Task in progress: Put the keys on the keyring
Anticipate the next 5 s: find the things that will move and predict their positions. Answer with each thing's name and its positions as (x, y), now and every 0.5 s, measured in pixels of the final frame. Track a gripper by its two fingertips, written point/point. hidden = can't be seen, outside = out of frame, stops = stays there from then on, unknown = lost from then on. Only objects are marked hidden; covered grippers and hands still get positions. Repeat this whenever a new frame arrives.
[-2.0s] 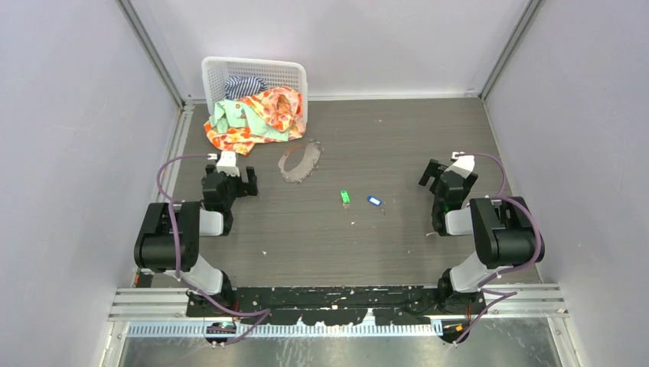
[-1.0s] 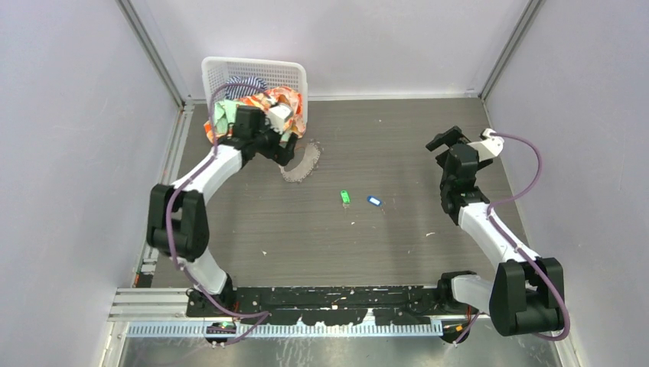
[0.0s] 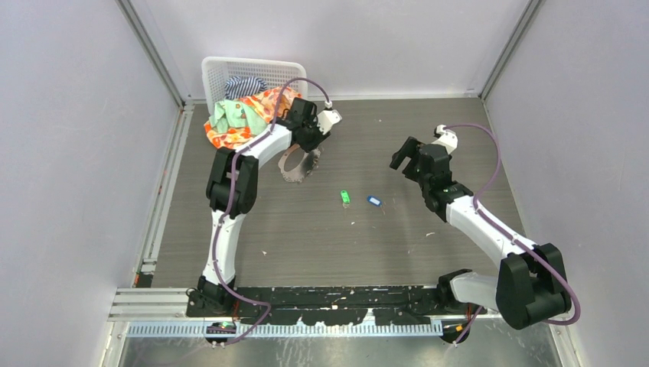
robot's left gripper: (312, 141)/(316, 147) (313, 141)/(315, 144) (318, 149)/(318, 149) (319, 163)/(320, 165) (315, 134)/(321, 146) (309, 148)/(317, 155) (310, 142)/(320, 147) (309, 137)/(318, 140) (312, 140)/(318, 141) (315, 143)/(316, 143) (323, 152)/(324, 152)
robot's right gripper: (396, 157)/(419, 167) (390, 160)/(412, 170) (386, 160)/(403, 167) (380, 162)/(391, 165) (371, 162)/(390, 168) (370, 162)/(388, 167) (367, 163)/(386, 168) (366, 165)/(385, 170) (366, 166)/(384, 171) (367, 167)/(383, 170) (368, 165)/(379, 167)

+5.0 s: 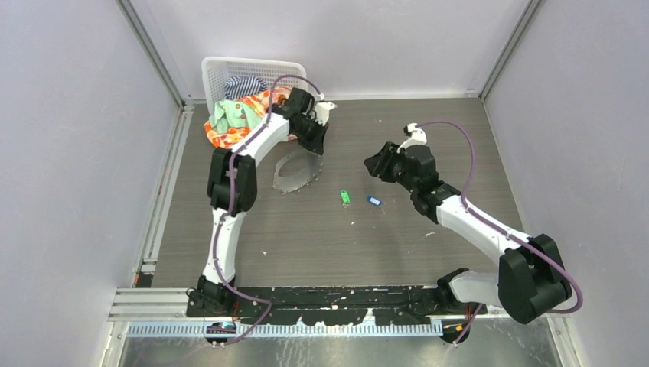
large metal keyring: (297, 171) (307, 160) (293, 185) (301, 180) (303, 176) (305, 178) (307, 172) (308, 170) (311, 167) (315, 163) (316, 164)
robot's left gripper: (322, 152)/(322, 152) (315, 146)/(315, 147) (318, 158)/(318, 159) (313, 153)/(313, 153) (311, 149)/(312, 150) (313, 148)/(313, 149) (315, 151)/(315, 151) (314, 151)/(315, 151) (312, 151)/(317, 155) (307, 163)/(317, 168) (303, 151)/(314, 172)
robot's right gripper: (366, 162)/(375, 164) (330, 171)/(339, 166) (305, 190)/(323, 171) (316, 179)/(339, 165) (309, 184)/(333, 167) (307, 183)/(328, 169) (308, 180)/(331, 163) (312, 170)/(316, 167) (321, 166)/(321, 166) stops

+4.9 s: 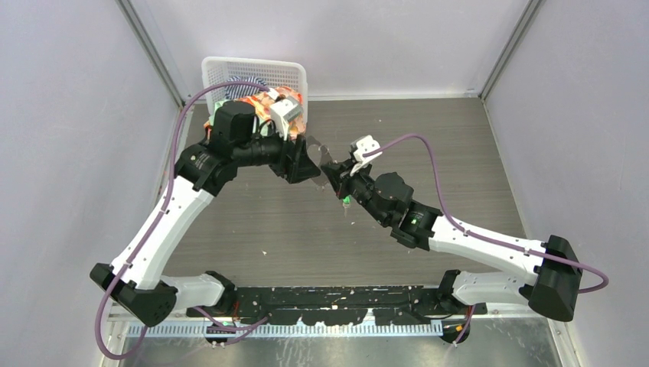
large metal keyring: (316, 162) (315, 174) (315, 172) (315, 169) (315, 166) (312, 166) (307, 166) stops
robot's left gripper: (306, 158)/(320, 171) (307, 165)/(308, 182) (310, 161)/(311, 170) (293, 148)/(301, 170) (301, 159)/(311, 162) (307, 154)/(315, 150) (311, 152)/(316, 148) (308, 146)/(311, 144) stops
robot's right gripper: (325, 165)/(325, 165) (316, 170)/(317, 170) (314, 169)/(314, 169) (319, 173)/(319, 173) (322, 163)/(323, 163) (319, 162)/(320, 161) (315, 162)/(315, 162) stops

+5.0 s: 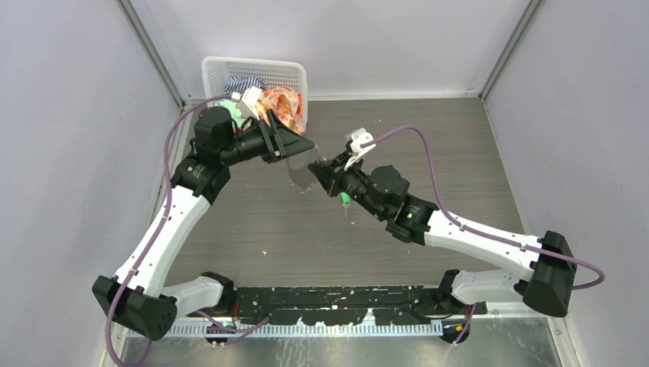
large metal keyring: (303, 169) (303, 174) (294, 197) (291, 205) (289, 209) (295, 214) (286, 206) (294, 202) stops
robot's left gripper: (305, 147)/(312, 143) (304, 146)/(312, 151) (285, 171)/(286, 187) (288, 181)/(288, 190) (286, 196)/(286, 197) (284, 211)/(284, 212) (285, 218)/(285, 218) (288, 214)/(287, 214) stops
robot's right gripper: (312, 165)/(312, 164) (311, 172)/(312, 171) (305, 194)/(306, 194) (302, 202)/(302, 202) (302, 207)/(303, 203) (301, 214)/(306, 190) (302, 225)/(302, 208) (293, 224)/(293, 215) stops

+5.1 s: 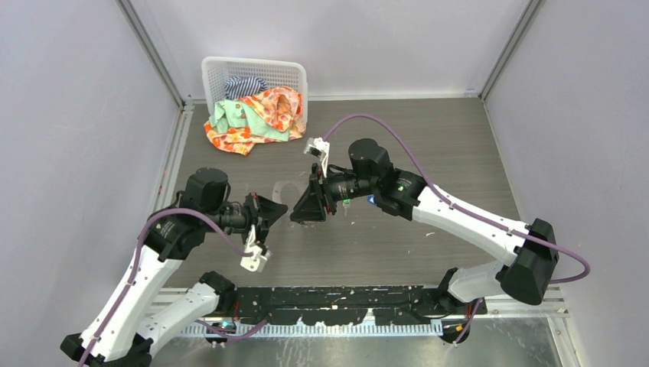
large metal keyring: (292, 201) (301, 202) (303, 201) (296, 202) (296, 202) (297, 204) (300, 216) (294, 232) stops
robot's left gripper: (288, 210)/(287, 210) (290, 202)/(289, 202) (292, 194)/(292, 195) (294, 193)/(294, 193) (293, 193)/(293, 193) (290, 186)/(294, 197) (287, 185)/(290, 205) (291, 202)/(288, 216) (293, 213)/(290, 222) (292, 219)/(291, 221) (293, 215)/(293, 216)
robot's right gripper: (291, 219)/(294, 211) (309, 205)/(316, 177) (303, 216)/(311, 185) (297, 199)/(302, 182) (301, 183)/(301, 183) (300, 189)/(300, 189) (305, 199)/(305, 199) (298, 215)/(298, 215) (294, 220)/(294, 220) (293, 221)/(293, 221) (305, 219)/(312, 198)

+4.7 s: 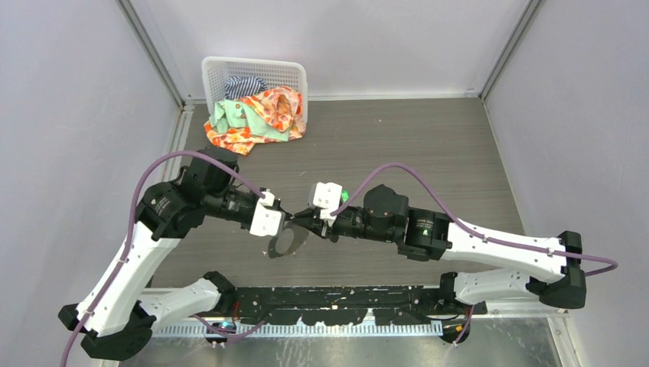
large metal keyring: (289, 237) (298, 236) (309, 229) (313, 241) (307, 245) (307, 239) (300, 250) (296, 261) stops
robot's left gripper: (292, 217)/(292, 218) (294, 219)/(294, 220) (307, 206)/(307, 207) (308, 215)/(308, 215) (307, 221)/(306, 222) (306, 222)/(306, 222) (295, 237)/(295, 238) (294, 248)/(294, 249) stops
robot's right gripper: (293, 221)/(294, 216) (325, 212)/(333, 191) (322, 225)/(325, 210) (324, 222)/(325, 212) (318, 229)/(319, 215) (313, 225)/(315, 210) (346, 160)/(364, 152) (340, 195)/(357, 194) (334, 193)/(347, 196) (337, 195)/(348, 197) (340, 196)/(348, 197)

